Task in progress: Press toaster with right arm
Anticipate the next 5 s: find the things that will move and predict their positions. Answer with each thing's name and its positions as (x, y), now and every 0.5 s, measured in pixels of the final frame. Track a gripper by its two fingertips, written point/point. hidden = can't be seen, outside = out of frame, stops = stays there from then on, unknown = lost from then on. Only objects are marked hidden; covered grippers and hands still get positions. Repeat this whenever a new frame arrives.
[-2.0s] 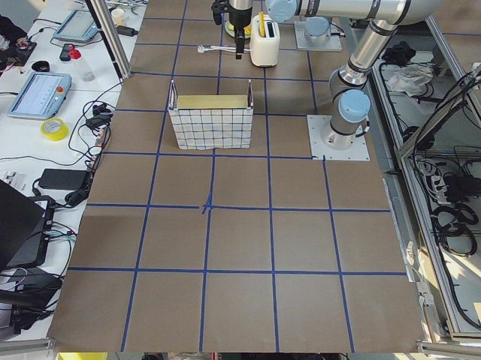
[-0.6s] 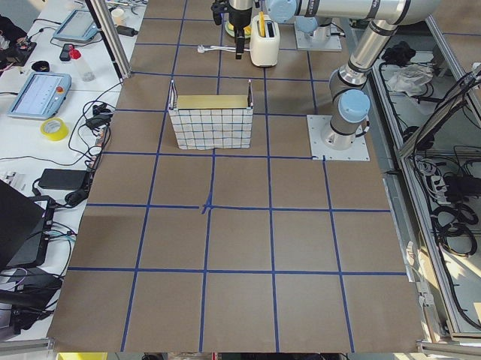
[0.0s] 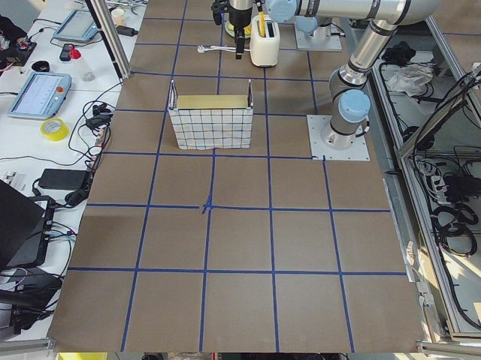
right gripper: (259, 13)/(261, 13) (261, 15)/(262, 15) (261, 18)/(263, 18) (261, 21)/(262, 21) (261, 23)/(262, 23) (261, 22)/(262, 22) (261, 20)/(262, 20) outside outside outside outside

